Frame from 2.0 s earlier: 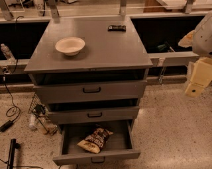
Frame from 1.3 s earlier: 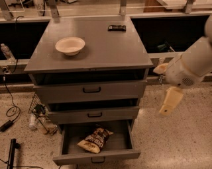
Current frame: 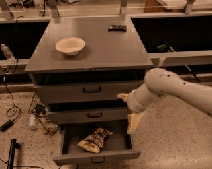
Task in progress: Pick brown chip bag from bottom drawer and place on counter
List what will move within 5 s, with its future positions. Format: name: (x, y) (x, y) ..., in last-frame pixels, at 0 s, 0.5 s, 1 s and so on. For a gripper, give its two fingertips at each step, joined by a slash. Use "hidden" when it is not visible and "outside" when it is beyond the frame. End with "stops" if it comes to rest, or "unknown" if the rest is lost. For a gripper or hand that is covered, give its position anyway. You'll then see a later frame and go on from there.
robot gripper: (117, 96)/(129, 133) (103, 108)/(119, 138) (96, 118)/(115, 144) (94, 123)/(114, 147) (94, 123)/(114, 147) (90, 127)/(111, 147) (84, 132)/(107, 148) (84, 132)/(106, 146) (84, 132)/(106, 146) (86, 133)/(104, 146) (89, 136)/(100, 145)

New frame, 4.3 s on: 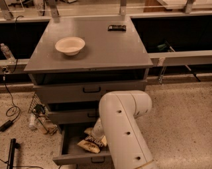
brown chip bag: (96, 140) (96, 139) (96, 139) (104, 140) (112, 140) (117, 139) (122, 137) (126, 135) (137, 130) (154, 124) (172, 117)
robot gripper: (84, 132)/(105, 146) (88, 135)/(101, 145) (92, 139)/(98, 144) (99, 138)/(104, 143) (107, 137)/(111, 143) (114, 135)/(117, 141) (121, 132)/(124, 140) (126, 130)/(129, 138) (139, 123)/(142, 135) (158, 116)/(162, 130) (180, 107)/(184, 127)

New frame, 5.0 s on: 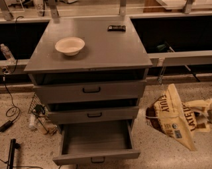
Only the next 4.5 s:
brown chip bag: (172, 117) (162, 96) (150, 67) (136, 39) (124, 26) (117, 24) (116, 25) (116, 33) (115, 39) (115, 39)
robot gripper: (180, 107)/(184, 127) (168, 87)/(172, 106) (157, 58)/(159, 75) (144, 30)/(146, 46) (131, 17)/(132, 32) (121, 17)/(124, 29) (118, 17)/(121, 29) (115, 14)/(119, 32) (123, 9)/(125, 37) (138, 5)/(137, 38)

